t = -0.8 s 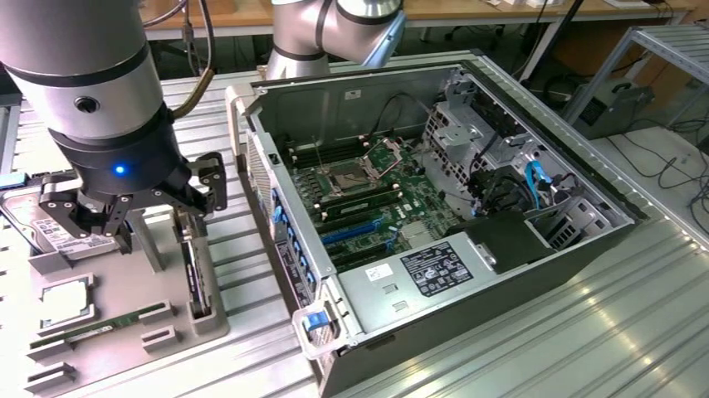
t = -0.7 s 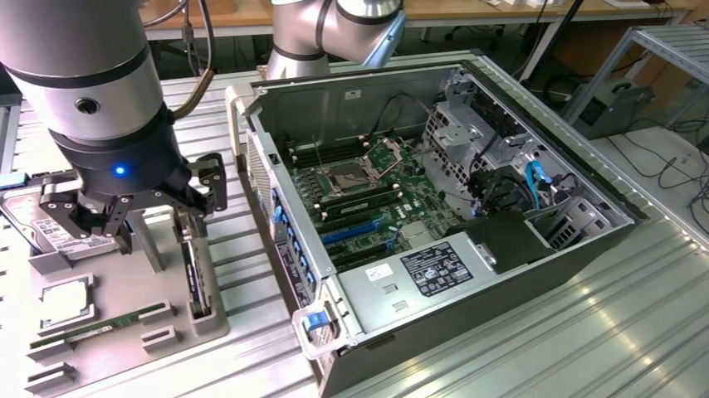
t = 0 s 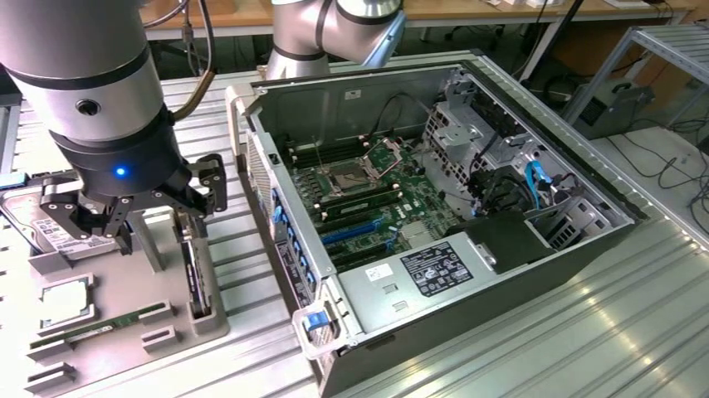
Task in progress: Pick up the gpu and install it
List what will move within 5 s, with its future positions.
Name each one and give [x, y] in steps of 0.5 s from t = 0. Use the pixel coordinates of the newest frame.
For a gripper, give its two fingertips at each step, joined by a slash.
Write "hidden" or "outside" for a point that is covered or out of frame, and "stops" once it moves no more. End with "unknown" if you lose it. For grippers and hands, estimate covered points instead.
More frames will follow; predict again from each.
gripper: [268, 214]/[210, 221] [268, 215]/[210, 223] [269, 217]/[211, 224] [269, 219]/[211, 226] [269, 222]/[212, 229] [271, 224]/[215, 231] [272, 225]/[217, 234] [274, 228]/[219, 238] [274, 231]/[220, 241] [275, 234]/[222, 244] [277, 235]/[225, 244]

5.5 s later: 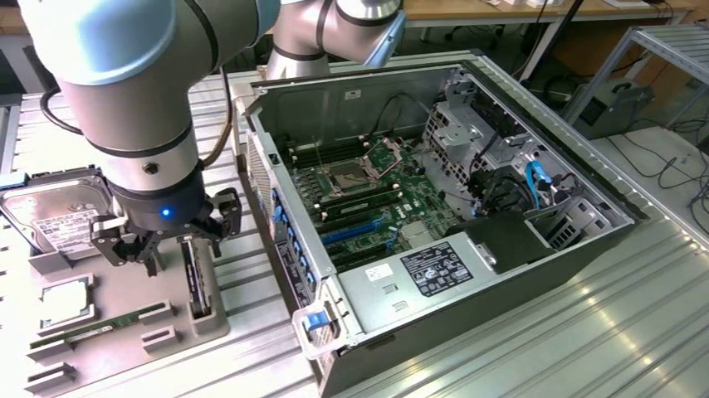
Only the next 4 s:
gripper: [277, 238]/[226, 247] [277, 242]/[227, 251] [277, 247]/[228, 256] [275, 253]/[231, 260] [272, 253]/[234, 260] [270, 256]/[238, 262] [271, 257]/[239, 262] [266, 258]/[245, 262] [266, 257]/[245, 261]

